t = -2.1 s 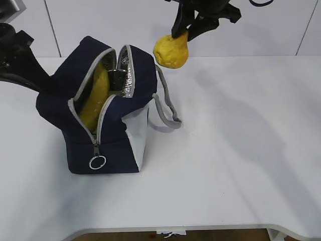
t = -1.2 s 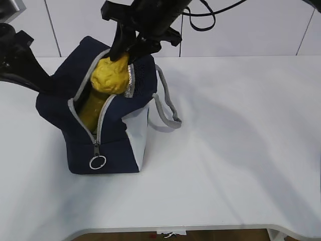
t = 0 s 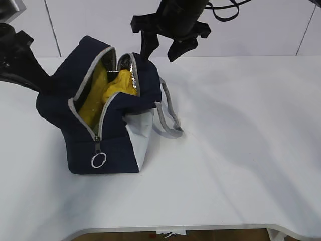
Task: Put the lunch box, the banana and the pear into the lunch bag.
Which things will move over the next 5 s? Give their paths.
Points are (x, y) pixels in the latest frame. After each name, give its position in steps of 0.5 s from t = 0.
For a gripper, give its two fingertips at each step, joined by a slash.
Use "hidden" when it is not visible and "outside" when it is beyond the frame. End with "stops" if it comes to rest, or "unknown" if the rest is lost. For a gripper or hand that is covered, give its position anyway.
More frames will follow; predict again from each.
navy lunch bag with grey zipper: (103, 108) (103, 108) (103, 108) (103, 108) (108, 102) (130, 97) (159, 97) (174, 98) (177, 101) (181, 103) (183, 104)
robot's left gripper: (49, 88)/(50, 87) (49, 88)/(49, 88) (49, 88)/(49, 88) (49, 88)/(49, 88) (55, 83)/(55, 82) (84, 58)/(84, 58) (127, 56)/(128, 56) (142, 65)/(143, 65) (136, 72)/(149, 62) (119, 63)/(131, 52) (70, 84)/(86, 80)
robot's right gripper: (145, 58)/(168, 59) (150, 87)/(173, 89) (148, 103)/(169, 105) (146, 109)/(157, 111) (156, 91)/(157, 92) (171, 57)/(172, 57) (202, 48)/(203, 48) (204, 49)/(205, 49) (193, 49)/(206, 48) (189, 36)/(207, 37) (199, 4)/(218, 7)

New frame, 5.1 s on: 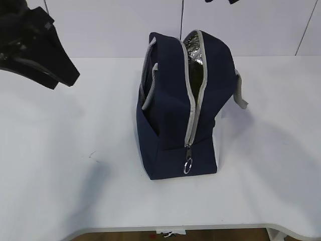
robot's left gripper: (60, 82)/(76, 79) (52, 79)/(68, 77) stops
robot's right gripper: outside (247, 33)/(268, 32) (264, 62)/(285, 58) (247, 59)/(267, 54) (206, 114)/(224, 101) (215, 148)/(232, 138) (199, 165)/(215, 153) (193, 177)/(208, 166) (188, 183)/(203, 173) (179, 183)/(194, 172) (182, 177)/(196, 168)

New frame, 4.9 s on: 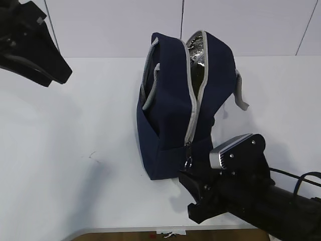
robot's left gripper: (53, 79)/(68, 76) (54, 79)/(68, 76) (54, 79)/(68, 76) (54, 79)/(68, 76) (55, 79)/(68, 76) (55, 79)/(68, 76) (55, 79)/(68, 76) (55, 79)/(68, 76) (55, 79)/(68, 76) (52, 80)/(66, 77) (42, 83)/(55, 85)
robot's right gripper: (182, 178)/(197, 169) (178, 173)/(192, 164) (178, 173)/(192, 164) (180, 169)/(189, 164) (180, 169)/(189, 164) (183, 168)/(187, 165) (184, 167)/(185, 167) (187, 163)/(187, 163) (199, 154)/(199, 154) (194, 124)/(194, 124) (186, 75)/(186, 75)

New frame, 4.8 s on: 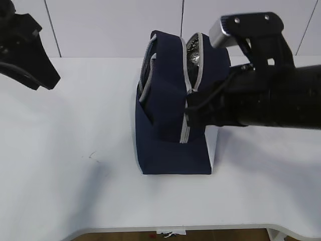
navy lunch bag with grey zipper: (180, 103) (174, 100) (167, 95) (165, 94) (164, 94) (162, 97) (153, 104) (144, 112) (135, 114) (125, 113) (114, 112)
robot's left gripper: (42, 83)/(56, 82) (47, 82)/(57, 86) (83, 74)/(92, 78) (110, 75)/(122, 79) (125, 69)/(136, 72) (129, 80)/(130, 80) (104, 92)/(105, 92) (97, 89)/(97, 89) (91, 93)/(91, 93) (71, 78)/(72, 78) (56, 73)/(56, 73)
robot's right gripper: (190, 102)/(190, 102) (178, 57)/(178, 57) (158, 37)/(158, 37) (157, 32)/(157, 32) (156, 32)/(156, 32) (155, 33)/(155, 33) (159, 27)/(159, 27) (184, 22)/(184, 22) (200, 30)/(200, 30) (205, 42)/(205, 42) (203, 53)/(203, 53)

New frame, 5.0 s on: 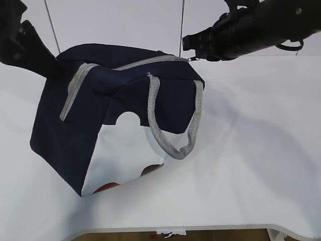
navy lunch bag with grey zipper: (114, 112) (115, 116) (133, 142) (131, 143) (129, 144) (129, 144) (129, 144) (127, 143) (126, 144) (127, 142) (126, 139)
robot's left gripper: (56, 73)/(56, 73) (56, 75)/(56, 76) (46, 73)/(54, 78) (57, 70)/(74, 70) (88, 49)/(105, 45) (117, 71)/(132, 69) (137, 64)/(154, 62) (137, 58)/(154, 58) (140, 70)/(157, 70) (147, 74)/(148, 74) (142, 66)/(143, 67)
robot's right gripper: (203, 54)/(203, 54) (201, 55)/(201, 55) (200, 59)/(200, 59) (180, 60)/(180, 60) (176, 52)/(176, 52) (173, 52)/(173, 52) (172, 51)/(172, 51) (171, 49)/(171, 49) stops

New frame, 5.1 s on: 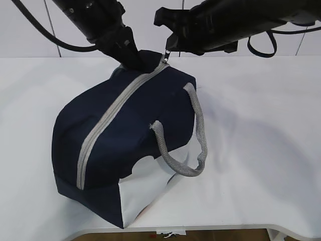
navy lunch bag with grey zipper: (125, 138) (126, 132) (132, 129) (140, 127) (143, 125) (143, 124) (146, 126) (151, 129) stops
robot's left gripper: (140, 67)/(141, 67) (138, 65)/(139, 66) (143, 56)/(144, 56) (147, 57)/(147, 57) (144, 56)/(144, 57) (143, 55)/(144, 56) (142, 55)/(142, 55) (135, 54)/(143, 59) (140, 57)/(154, 58) (145, 63)/(157, 64) (155, 75)/(157, 75)
robot's right gripper: (171, 46)/(171, 46) (174, 37)/(174, 37) (194, 32)/(194, 32) (194, 32)/(194, 32) (190, 36)/(190, 36) (188, 43)/(188, 43) (187, 46)/(187, 46) (197, 44)/(197, 44) (198, 45)/(198, 45) (197, 45)/(197, 45) (196, 38)/(196, 38)

